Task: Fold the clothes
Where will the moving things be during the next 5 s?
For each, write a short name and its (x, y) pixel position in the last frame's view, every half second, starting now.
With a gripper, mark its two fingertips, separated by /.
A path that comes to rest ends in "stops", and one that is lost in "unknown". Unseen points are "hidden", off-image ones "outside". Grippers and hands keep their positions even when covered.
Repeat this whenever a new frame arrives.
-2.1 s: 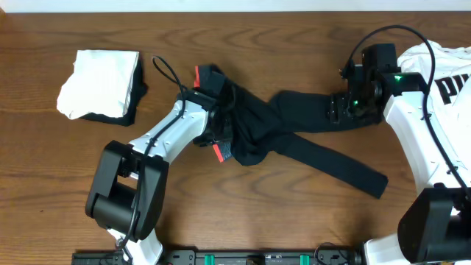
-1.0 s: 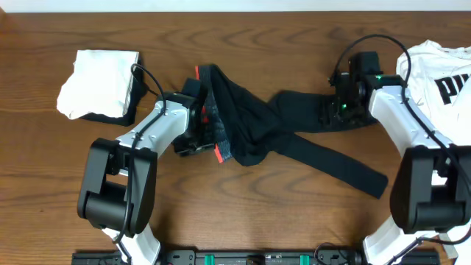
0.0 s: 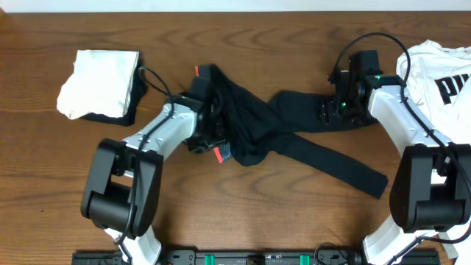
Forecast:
black leggings with red waistband: (280, 131) (280, 131) (280, 131) (280, 131) (277, 132) (268, 138) (265, 139) (263, 137) (263, 132) stops
robot's left gripper: (215, 147)/(224, 144) (215, 148)/(215, 148) (219, 136)/(220, 136) (227, 141)/(227, 141) (223, 147)/(224, 147) (200, 175)/(201, 175) (193, 177)/(194, 177) stops
robot's right gripper: (319, 116)/(340, 114) (319, 117)/(341, 115) (320, 117)/(341, 116) (320, 118)/(341, 117) (320, 119)/(342, 118) (319, 121)/(340, 119) (324, 112)/(329, 111) (320, 97)/(324, 96) (351, 78)/(352, 78) (368, 66)/(368, 66) (365, 62)/(372, 62)

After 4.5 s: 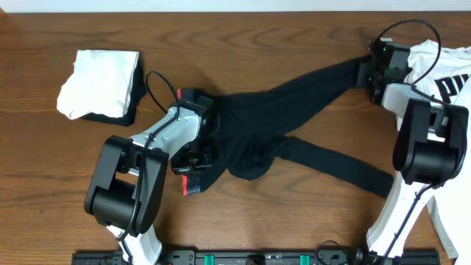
robot's left gripper: (193, 177)/(194, 177) (193, 176)/(194, 176) (186, 143)/(194, 142) (184, 145)/(193, 144) (185, 149)/(193, 148) (187, 151)/(195, 150) (190, 164)/(198, 162) (191, 167)/(199, 165) (169, 168)/(176, 166) (159, 169)/(166, 166) (155, 172)/(165, 168)
robot's right gripper: (368, 66)/(368, 66) (365, 62)/(372, 62) (374, 71)/(388, 73) (364, 146)/(364, 146) (361, 175)/(361, 175) (366, 183)/(366, 183) (369, 179)/(369, 179) (393, 174)/(393, 174) (414, 166)/(414, 166) (406, 163)/(407, 165) (393, 137)/(403, 143)

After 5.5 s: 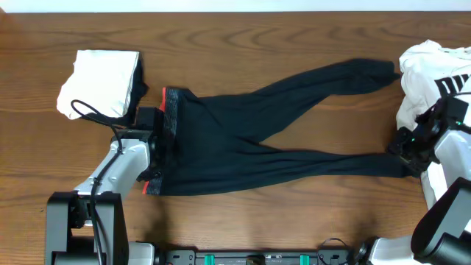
robot's left gripper: (155, 172)/(164, 168) (155, 172)/(164, 168) (155, 172)/(164, 168) (155, 172)/(164, 168) (155, 172)/(164, 168) (155, 172)/(164, 168) (155, 172)/(164, 168) (155, 170)/(165, 166) (156, 169)/(166, 165) (156, 169)/(166, 165) (156, 147)/(166, 142)
robot's right gripper: (388, 148)/(400, 158) (384, 150)/(396, 163) (387, 151)/(387, 151) (379, 121)/(379, 121) (384, 148)/(384, 148) (404, 171)/(404, 171) (403, 169)/(413, 177) (390, 128)/(404, 136) (393, 147)/(397, 150) (417, 170)/(421, 172) (410, 132)/(419, 139)

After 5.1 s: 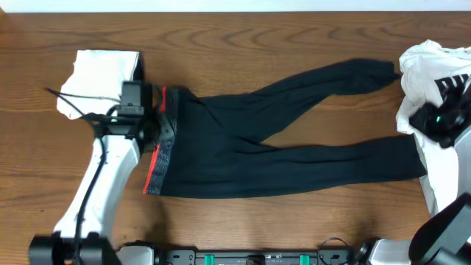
robot's left gripper: (152, 132)/(166, 126) (155, 121)/(169, 115) (171, 110)/(185, 106) (175, 118)/(189, 114) (176, 110)/(190, 106) (178, 111)/(191, 108) (172, 110)/(186, 107) (167, 111)/(181, 108) (166, 111)/(180, 108) (161, 98)/(176, 95) (161, 103)/(176, 100)
robot's right gripper: (411, 112)/(420, 119) (389, 75)/(402, 79) (361, 74)/(368, 75) (363, 70)/(367, 70) (360, 76)/(363, 76) (361, 80)/(363, 80) (367, 104)/(369, 104) (372, 114)/(377, 115) (379, 114)/(385, 116) (381, 118)/(381, 118) (379, 115)/(379, 115)

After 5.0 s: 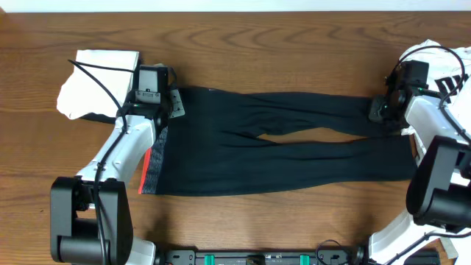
robot's left gripper: (161, 103)/(176, 100) (161, 105)/(176, 102) (150, 107)/(167, 102) (139, 171)/(164, 158) (132, 187)/(166, 167) (139, 199)/(169, 178) (145, 199)/(174, 178) (150, 199)/(170, 184) (150, 196)/(167, 181) (159, 192)/(160, 192) (154, 190)/(155, 189)
robot's right gripper: (379, 115)/(379, 115) (386, 99)/(390, 100) (408, 105)/(420, 110) (387, 144)/(399, 153) (389, 164)/(405, 183) (386, 168)/(403, 188) (389, 170)/(405, 189) (394, 176)/(402, 185) (394, 175)/(403, 184) (397, 180)/(397, 180) (402, 175)/(402, 175)

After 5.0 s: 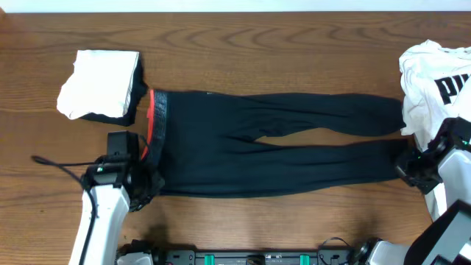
black leggings with red waistband: (255, 143) (253, 139) (257, 130) (257, 124) (256, 121) stops
robot's left gripper: (154, 190)/(155, 189) (146, 175)/(147, 174) (147, 149)/(147, 148) (143, 112)/(144, 112) (145, 103)/(146, 103) (146, 101)/(147, 100) (139, 100)/(158, 87) (145, 101)/(159, 95) (158, 104)/(159, 103) (159, 103)/(161, 103) (140, 85)/(151, 80)
robot's right gripper: (402, 175)/(402, 175) (410, 153)/(410, 153) (419, 124)/(419, 124) (407, 110)/(407, 110) (397, 104)/(397, 104) (388, 95)/(389, 96) (379, 79)/(394, 90) (370, 87)/(370, 87) (362, 97)/(362, 97) (365, 106)/(365, 106) (378, 97)/(385, 99)

